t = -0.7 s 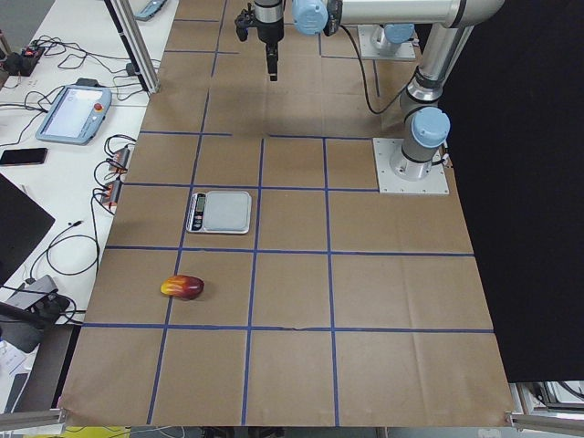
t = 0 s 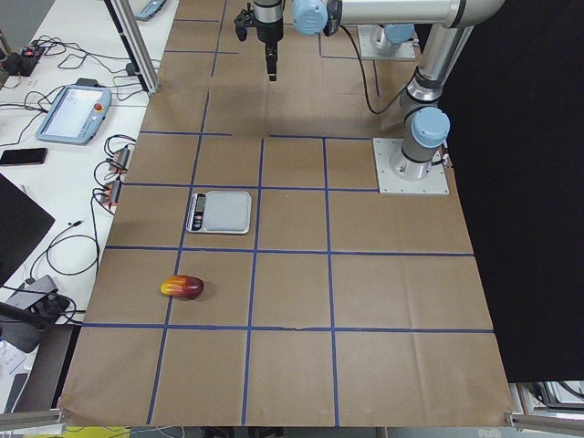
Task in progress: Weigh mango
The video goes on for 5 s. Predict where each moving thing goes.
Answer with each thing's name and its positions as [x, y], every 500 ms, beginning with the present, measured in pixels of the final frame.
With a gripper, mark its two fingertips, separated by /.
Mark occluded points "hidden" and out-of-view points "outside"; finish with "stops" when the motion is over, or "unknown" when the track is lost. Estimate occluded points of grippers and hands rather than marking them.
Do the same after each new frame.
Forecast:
red and yellow mango: [182, 287] [182, 287] [182, 287] [182, 287] [182, 287] [182, 287] [182, 288] [183, 287] [190, 263] [197, 240] [207, 226]
black robot gripper: [273, 80]/[273, 69] [254, 113]/[255, 101] [235, 148]/[236, 134] [206, 211]/[208, 194] [177, 274]/[180, 254] [167, 301]/[170, 281] [170, 303]/[173, 283] [173, 302]/[176, 282] [180, 279]/[183, 259] [187, 256]/[190, 237] [199, 240]/[201, 223]

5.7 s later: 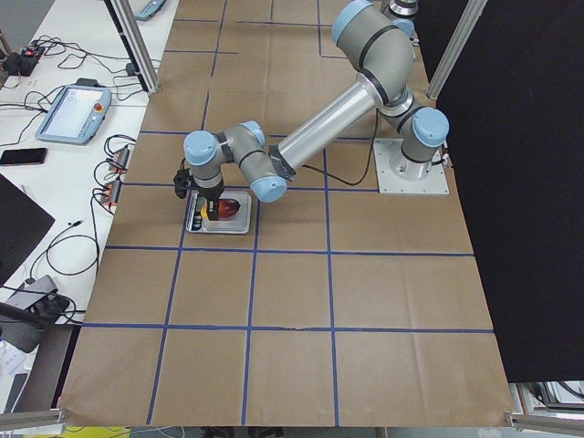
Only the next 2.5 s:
black robot gripper: [214, 219]/[215, 203] [220, 179]/[221, 165] [232, 138]/[233, 125] [254, 93]/[254, 82] [264, 81]/[264, 70] [267, 82]/[267, 71]

